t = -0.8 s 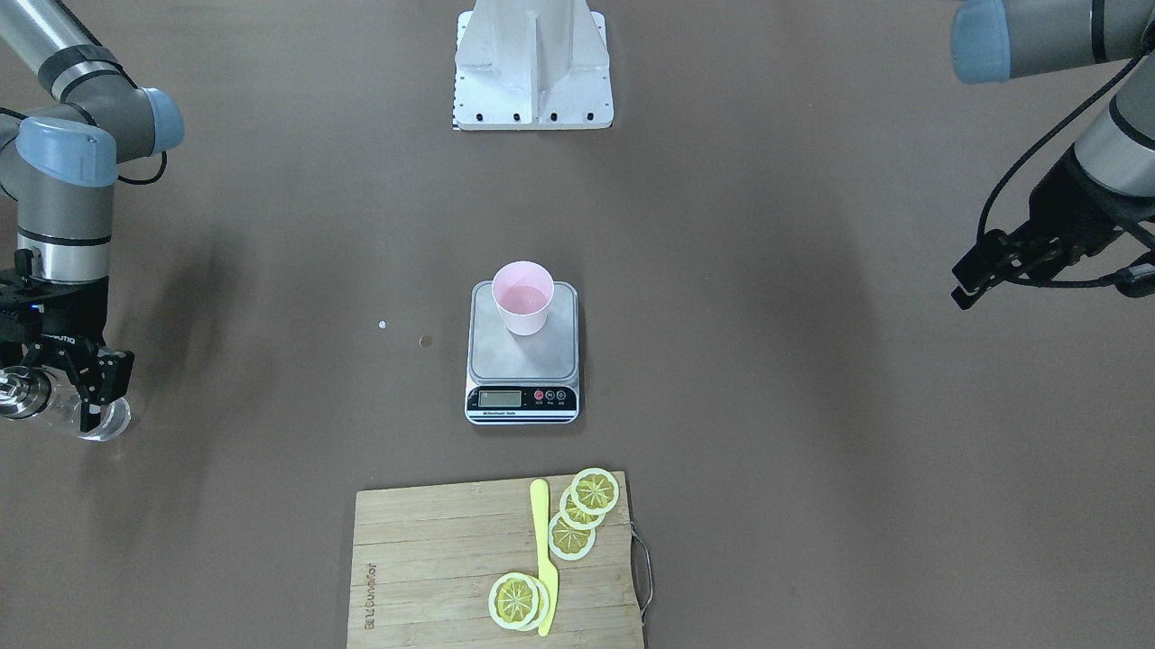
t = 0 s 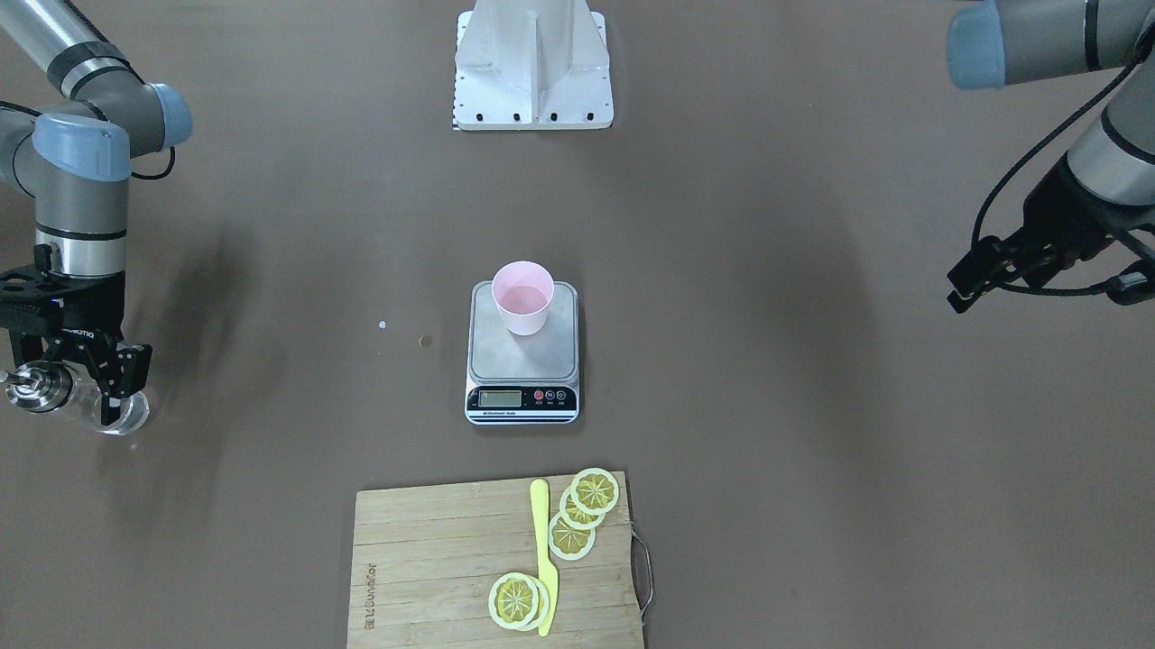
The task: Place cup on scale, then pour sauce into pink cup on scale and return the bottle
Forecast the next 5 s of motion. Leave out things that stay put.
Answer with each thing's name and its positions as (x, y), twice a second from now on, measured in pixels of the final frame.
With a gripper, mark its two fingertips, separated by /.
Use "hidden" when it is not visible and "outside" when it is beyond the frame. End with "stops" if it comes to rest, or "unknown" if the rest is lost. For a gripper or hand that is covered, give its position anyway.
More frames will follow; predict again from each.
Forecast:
robot's left gripper: (1026, 285)/(956, 305) (1023, 285)/(952, 304) (1023, 285)/(952, 305) (1024, 287)/(953, 307) (1023, 286)/(953, 306) (1024, 285)/(953, 304) (1019, 285)/(946, 302) (1042, 295)/(962, 306) outside outside outside
robot's right gripper: (106, 420)/(55, 407) (103, 420)/(52, 406) (105, 421)/(52, 408) (114, 414)/(41, 395) (110, 372)/(37, 356) (103, 290)/(31, 279) outside outside outside outside outside

